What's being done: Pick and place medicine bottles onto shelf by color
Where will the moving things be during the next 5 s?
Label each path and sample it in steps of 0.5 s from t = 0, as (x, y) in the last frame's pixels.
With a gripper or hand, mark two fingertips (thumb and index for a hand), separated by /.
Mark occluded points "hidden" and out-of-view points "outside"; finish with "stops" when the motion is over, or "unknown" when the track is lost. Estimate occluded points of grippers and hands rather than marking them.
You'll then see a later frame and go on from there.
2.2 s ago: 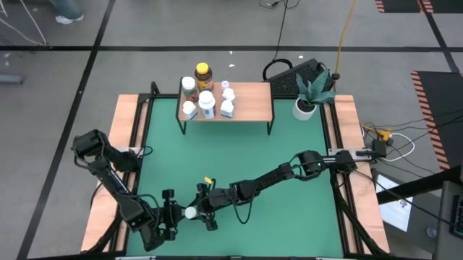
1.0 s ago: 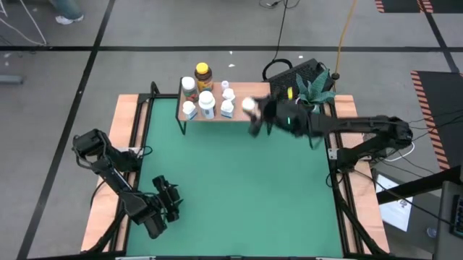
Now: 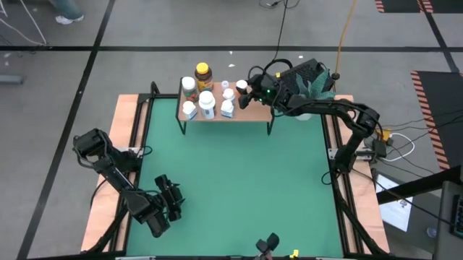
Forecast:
robot's left gripper: (180, 184)/(185, 198) (180, 185)/(185, 198) (191, 174)/(198, 187) (196, 146)/(207, 152) (203, 145)/(213, 150) (207, 134)/(217, 137) (204, 127)/(214, 129) (200, 123)/(211, 125) (207, 121)/(217, 124) (203, 116)/(213, 117) (203, 116)/(213, 117)
robot's right gripper: (237, 87)/(244, 82) (235, 88)/(244, 80) (237, 95)/(244, 83) (241, 118)/(246, 102) (244, 118)/(250, 102) (250, 112)/(257, 97) (262, 106)/(272, 92) (266, 103)/(277, 89) (266, 103)/(277, 88) (272, 97)/(283, 84) (276, 95)/(288, 82)

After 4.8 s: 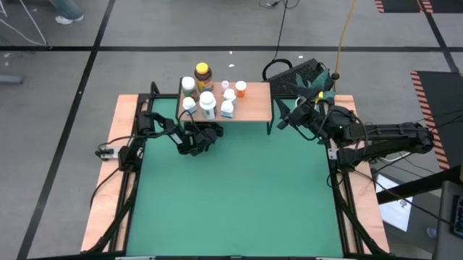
robot's left gripper: (203, 116)/(213, 118) (204, 115)/(212, 117) (204, 114)/(213, 115) (205, 113)/(210, 114) (209, 116)/(213, 117) (216, 126)/(222, 128) (223, 147)/(227, 150) (213, 142)/(213, 142) (173, 78)/(173, 78) (176, 47)/(176, 47) (188, 42)/(188, 42)

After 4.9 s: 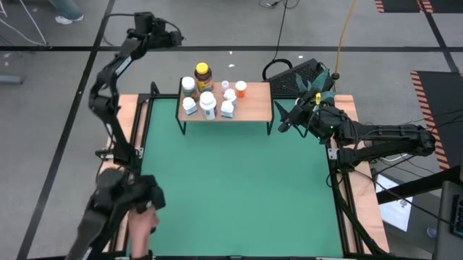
bottle with green cap: hidden hidden hidden hidden hidden hidden hidden hidden (235, 128) (243, 135) (250, 141)
brown bottle with yellow cap: (204, 78) (204, 78) (204, 78) (204, 78) (204, 79) (202, 83) (200, 88) stops
human hand: (153, 208)/(145, 203) (169, 205)/(162, 200) (179, 210)/(172, 204) (185, 219)/(179, 213) (189, 227)/(183, 221) (186, 233)/(182, 224) (183, 226)/(177, 218) (173, 214)/(164, 209) outside outside outside
robot's left gripper: (183, 39)/(183, 39) (201, 48)/(201, 48) (207, 59)/(207, 59) (216, 75)/(216, 75) (211, 90)/(211, 90) (212, 95)/(212, 95) (211, 93)/(211, 93) (197, 66)/(197, 66) (181, 46)/(181, 46) (190, 120)/(190, 120) (187, 139)/(187, 139)

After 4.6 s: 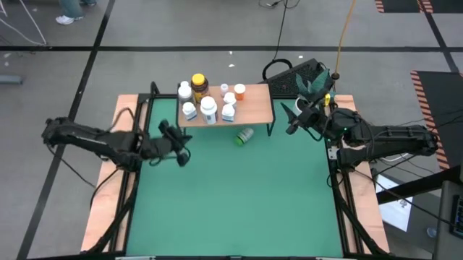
bottle with green cap: (245, 136) (251, 142) (257, 148) (260, 151) (260, 151) (259, 150) (259, 149) (255, 156) (249, 160) (244, 158) (242, 156)
robot's left gripper: (192, 133)/(192, 133) (185, 137)/(185, 137) (184, 129)/(184, 129) (200, 142)/(200, 142) (204, 145)/(205, 153) (203, 141)/(206, 153) (203, 140)/(206, 152) (206, 141)/(210, 153) (222, 150)/(223, 163) (237, 152)/(239, 165) (247, 151)/(250, 164)
robot's right gripper: (282, 102)/(293, 89) (279, 107)/(289, 93) (279, 108)/(289, 94) (267, 146)/(268, 132) (256, 161)/(252, 148) (259, 159)/(254, 147) (258, 159)/(253, 149) (256, 159)/(253, 149) (243, 168)/(239, 157) (239, 166)/(236, 154) (237, 164)/(236, 151)

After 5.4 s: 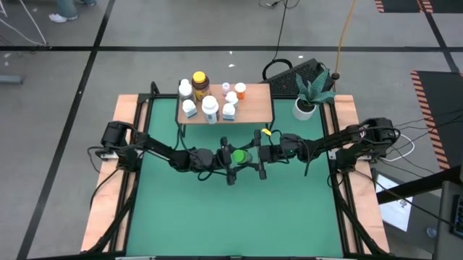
bottle with green cap: (242, 157) (242, 159) (241, 160) (240, 161) (245, 136) (250, 105) (249, 101) stops
robot's left gripper: (248, 151)/(250, 164) (246, 155)/(248, 166) (245, 160)/(245, 171) (245, 160)/(245, 171) (240, 156)/(241, 171) (240, 154)/(241, 168) (240, 154)/(241, 168) (239, 152)/(241, 166) (231, 157)/(232, 164) (217, 157)/(217, 158) (195, 149)/(195, 149)
robot's right gripper: (237, 163)/(236, 151) (240, 164)/(238, 148) (241, 169)/(236, 152) (241, 167)/(237, 157) (243, 155)/(241, 144) (250, 100)/(254, 91) (245, 101)/(249, 93) (247, 101)/(253, 88) (261, 130)/(263, 115) (278, 141)/(278, 137) (283, 145)/(283, 145)

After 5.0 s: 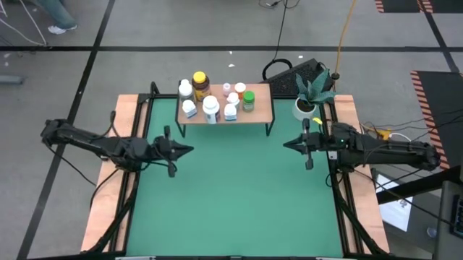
robot's left gripper: (195, 149)/(195, 149) (189, 144)/(189, 145) (187, 142)/(187, 142) (183, 142)/(183, 143) stops
robot's right gripper: (283, 145)/(283, 145) (290, 149)/(290, 149) (289, 151)/(289, 151) stops

